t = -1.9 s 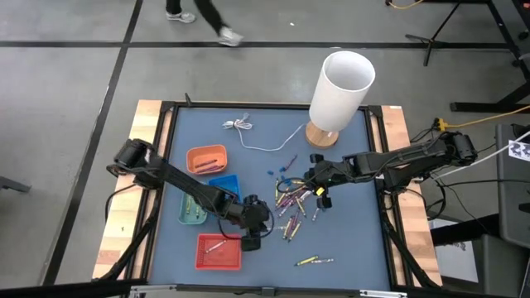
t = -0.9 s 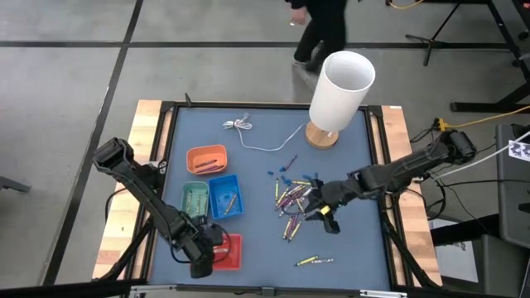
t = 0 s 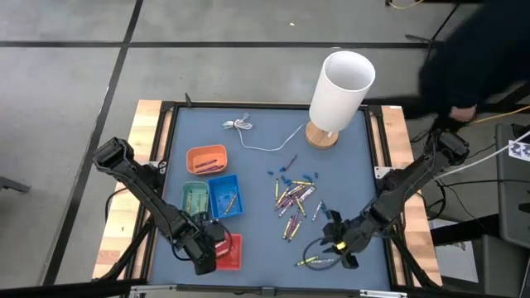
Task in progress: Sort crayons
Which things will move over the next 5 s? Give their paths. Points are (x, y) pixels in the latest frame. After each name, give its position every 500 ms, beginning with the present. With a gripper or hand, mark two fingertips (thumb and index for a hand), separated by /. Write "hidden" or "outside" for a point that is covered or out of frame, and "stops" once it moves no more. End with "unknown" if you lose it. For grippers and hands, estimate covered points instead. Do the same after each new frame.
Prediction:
pale pink crayon: (322, 261) (322, 261) (322, 261) (322, 261) (322, 261) (322, 260) (322, 260) (307, 262) (270, 243) (245, 240) (233, 243)
robot's left gripper: (214, 244)/(215, 250) (214, 244)/(215, 251) (214, 244)/(215, 251) (214, 244)/(215, 250) (214, 244)/(215, 250) (214, 244)/(215, 250) (214, 244)/(215, 250) (215, 244)/(215, 250) (218, 241)/(218, 247) (210, 250)/(210, 256) (189, 271)/(189, 276)
robot's right gripper: (324, 253)/(322, 246) (324, 263)/(322, 256) (326, 264)/(324, 257) (326, 264)/(324, 257) (325, 263)/(323, 256) (324, 259)/(324, 257) (325, 259)/(324, 258) (310, 264)/(310, 262) (267, 245)/(267, 244) (242, 241)/(242, 239) (231, 242)/(231, 240)

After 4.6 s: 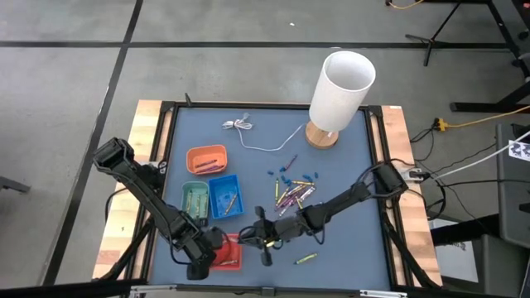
pale pink crayon: (239, 241) (231, 243) (229, 248) (227, 252) stops
robot's left gripper: (207, 254)/(207, 260) (187, 274)/(187, 279) (199, 281)/(198, 287) (216, 268)/(215, 274) (248, 227)/(250, 232) (277, 194)/(280, 197) (279, 186)/(282, 188) (278, 189)/(281, 192) (275, 189)/(278, 191) stops
robot's right gripper: (238, 242)/(238, 241) (231, 241)/(231, 240) (231, 241)/(231, 239) (234, 243)/(234, 235) (278, 214)/(277, 205) (318, 200)/(319, 191) (325, 198)/(326, 189) stops

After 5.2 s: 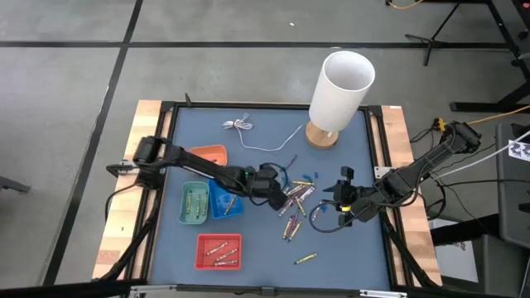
purple crayon: (291, 162) (291, 162) (291, 162) (291, 162) (291, 162) (291, 162) (291, 162) (291, 162) (292, 163) (289, 161) (274, 152)
robot's left gripper: (275, 188)/(275, 188) (242, 196)/(242, 196) (202, 207)/(203, 207) (195, 203)/(195, 203) (190, 203)/(191, 203) (189, 202)/(193, 204) (190, 203)/(194, 205) (190, 203)/(194, 205) (191, 204)/(195, 206) (197, 200)/(201, 202) (205, 200)/(209, 201)
robot's right gripper: (323, 200)/(323, 192) (324, 203)/(324, 194) (324, 203)/(324, 194) (322, 195)/(323, 186) (318, 174)/(320, 167) (302, 165)/(303, 157) (293, 161)/(293, 154) (291, 166)/(290, 160) (292, 169)/(291, 163) (293, 167)/(293, 166) (292, 163)/(291, 162)

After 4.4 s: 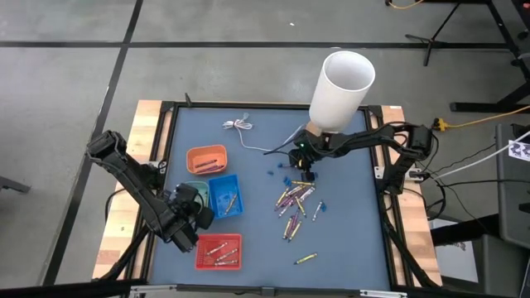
purple crayon: (292, 163) (277, 154) (262, 145) (241, 139) (221, 148) (213, 147) (209, 153) (205, 160) stops
robot's left gripper: (194, 202)/(198, 204) (204, 200)/(207, 202) (209, 196)/(212, 198) (212, 194)/(216, 195) (213, 191)/(217, 193) (214, 191)/(217, 193) (214, 192)/(218, 193) (215, 192)/(218, 194) (244, 192)/(247, 195) (273, 191)/(275, 195) (282, 204)/(283, 208)
robot's right gripper: (293, 168)/(293, 166) (293, 165)/(293, 164) (275, 150)/(275, 149) (242, 139)/(242, 138) (223, 146)/(223, 145) (214, 146)/(215, 145) (215, 150)/(216, 145) (220, 152)/(220, 145) (262, 156)/(261, 148) (307, 179)/(306, 170) (322, 198)/(322, 189)

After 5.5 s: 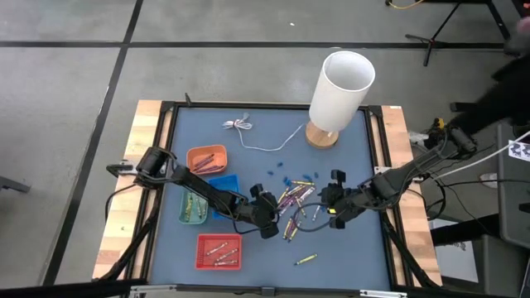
magenta crayon: (283, 204) (283, 204) (283, 205) (283, 207) (283, 207) (272, 197) (242, 174) hidden hidden hidden hidden
orange-yellow crayon: (301, 207) (301, 207) (305, 210) (309, 213) stops
hand on the left: (523, 30)/(518, 27) (450, 7)/(441, 4) outside outside outside outside outside (179, 1)/(170, 2) (184, 1)/(175, 2) outside outside
hand on the right: outside (450, 105)/(455, 112) (385, 89)/(390, 95) (320, 73)/(324, 79) (255, 67)/(260, 72) (217, 66)/(222, 71) (224, 52)/(228, 57) (238, 50)/(241, 54) (254, 54)/(258, 59) stops
robot's left gripper: (280, 207)/(281, 211) (279, 206)/(281, 210) (278, 208)/(279, 212) (278, 210)/(278, 211) (279, 210)/(279, 210) (276, 202)/(276, 203) (228, 174)/(228, 175) (206, 165)/(206, 165) stops
robot's right gripper: (318, 204)/(318, 196) (317, 205)/(317, 197) (316, 205)/(316, 197) (316, 205)/(316, 197) (317, 209)/(318, 202) (319, 214)/(320, 207) (318, 211)/(319, 204) (317, 209)/(318, 201) (316, 203)/(316, 195) (322, 189)/(322, 182) (323, 195)/(322, 188)

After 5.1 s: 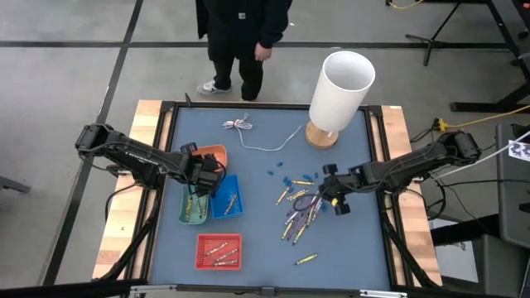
hand on the right: (255, 56)/(258, 60) (254, 57)/(257, 61) (253, 57)/(257, 61) (253, 57)/(256, 61) (253, 57)/(257, 61) (253, 57)/(257, 61) (253, 57)/(257, 61) (251, 57)/(255, 62) (245, 55)/(250, 59) (238, 54)/(242, 58) (231, 50)/(234, 55)
robot's right gripper: (323, 197)/(321, 190) (324, 198)/(322, 192) (322, 198)/(319, 192) (323, 200)/(321, 193) (324, 200)/(321, 194) (324, 199)/(323, 197) (321, 197)/(321, 196) (301, 193)/(301, 193) (305, 193)/(305, 193) (310, 205)/(308, 198) (310, 206)/(309, 200)

